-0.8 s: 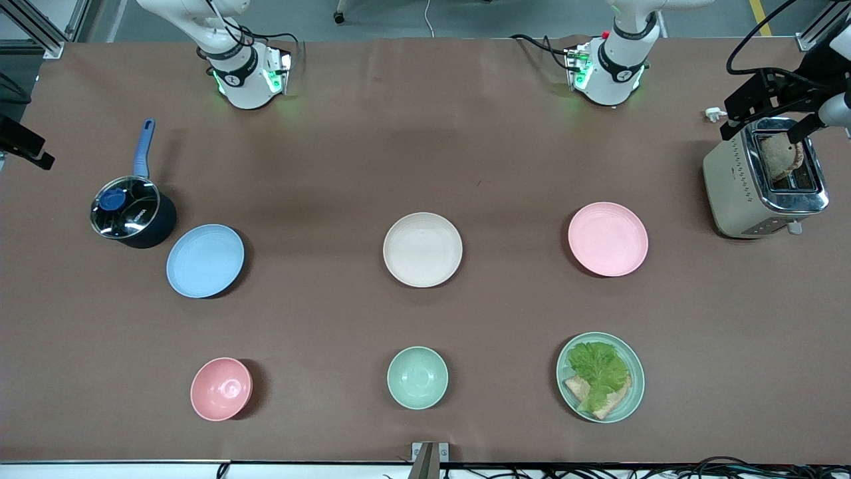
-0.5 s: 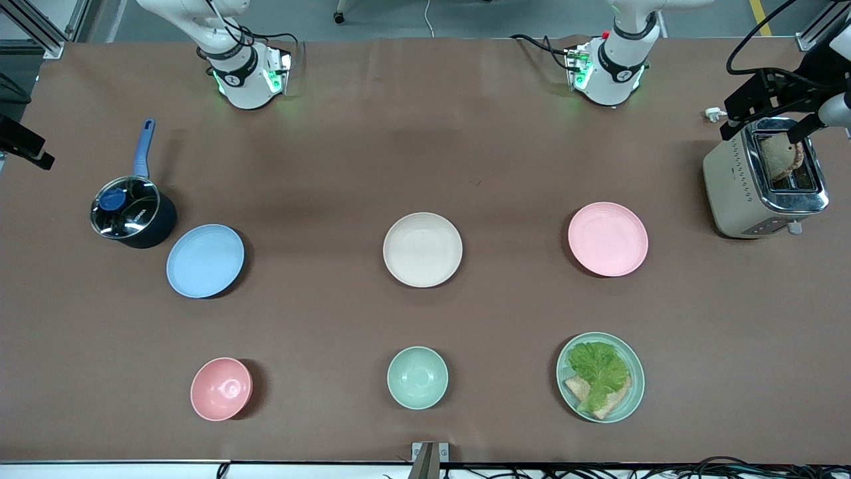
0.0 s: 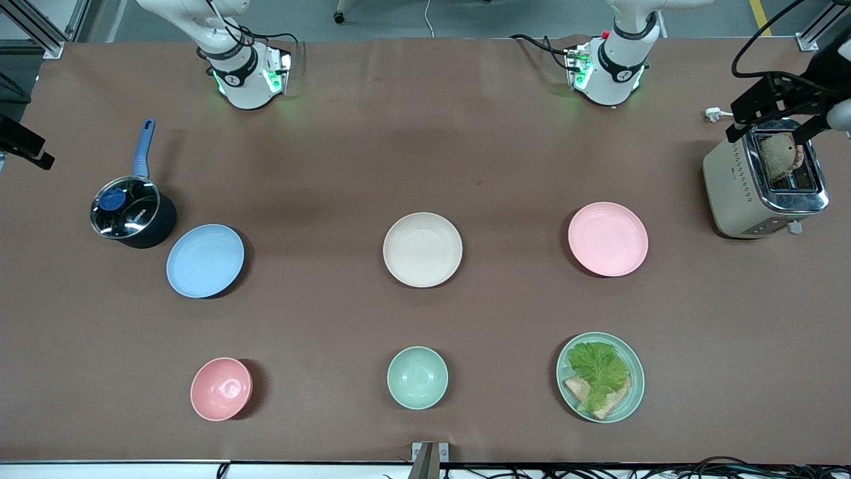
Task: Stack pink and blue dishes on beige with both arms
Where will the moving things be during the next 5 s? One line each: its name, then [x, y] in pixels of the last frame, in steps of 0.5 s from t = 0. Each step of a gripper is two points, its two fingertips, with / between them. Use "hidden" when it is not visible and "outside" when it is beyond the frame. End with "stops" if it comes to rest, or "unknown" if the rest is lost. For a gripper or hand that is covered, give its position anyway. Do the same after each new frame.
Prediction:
pink plate: [608, 239] [608, 239] [608, 240] [607, 241] [606, 242] [600, 242] [556, 233] [474, 244] [427, 249] stops
blue plate: [205, 261] [205, 261] [205, 261] [205, 261] [205, 261] [205, 261] [204, 261] [194, 264] [189, 268] [242, 267] [336, 253]
robot's left gripper: [732, 138]/[793, 140] [734, 189]/[784, 192] [678, 225]/[713, 233] [646, 238]/[675, 244] [637, 242]/[649, 245] [642, 247]/[644, 248] [591, 234]/[592, 234] [489, 236]/[490, 236] [463, 249]/[464, 249] [454, 240]/[459, 240] [467, 238]/[499, 236]
robot's right gripper: outside/[50, 165] outside/[50, 165] outside/[55, 171] [65, 231]/[105, 233] [131, 264]/[161, 260] [156, 271]/[180, 264] [168, 266]/[183, 262] [172, 267]/[173, 267] [134, 267]/[136, 267] [200, 266]/[202, 266] [292, 249]/[294, 249]

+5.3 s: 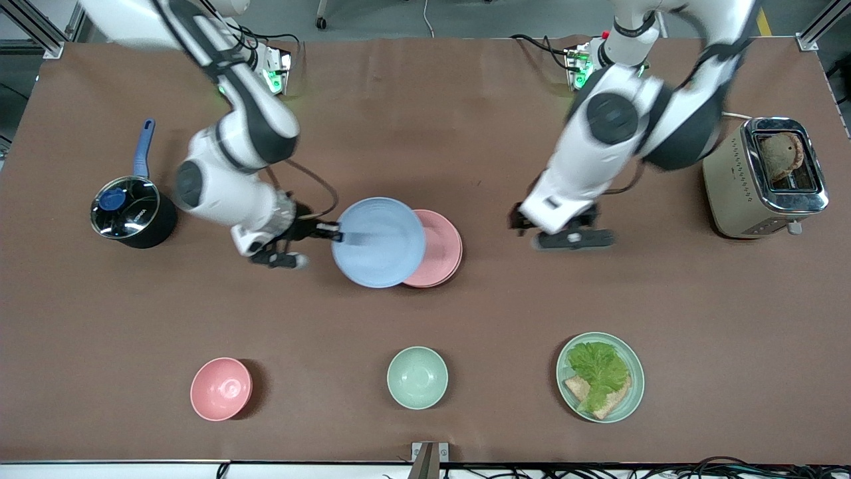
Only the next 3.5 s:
blue plate: [379, 242] [416, 232] [421, 232] [422, 240] stops
robot's left gripper: [520, 233]/[563, 231] [644, 195]/[697, 196] [714, 168]/[771, 166] [745, 169]/[805, 166] [740, 160]/[799, 157] [739, 157]/[799, 156] [738, 151]/[797, 150] [739, 150]/[798, 149]
robot's right gripper: [338, 238]/[339, 238] [379, 226]/[381, 226] [385, 226]/[387, 226] [379, 231]/[390, 231] [287, 251]/[321, 254] [122, 224]/[162, 240] [13, 171]/[63, 184] [11, 171]/[61, 181]

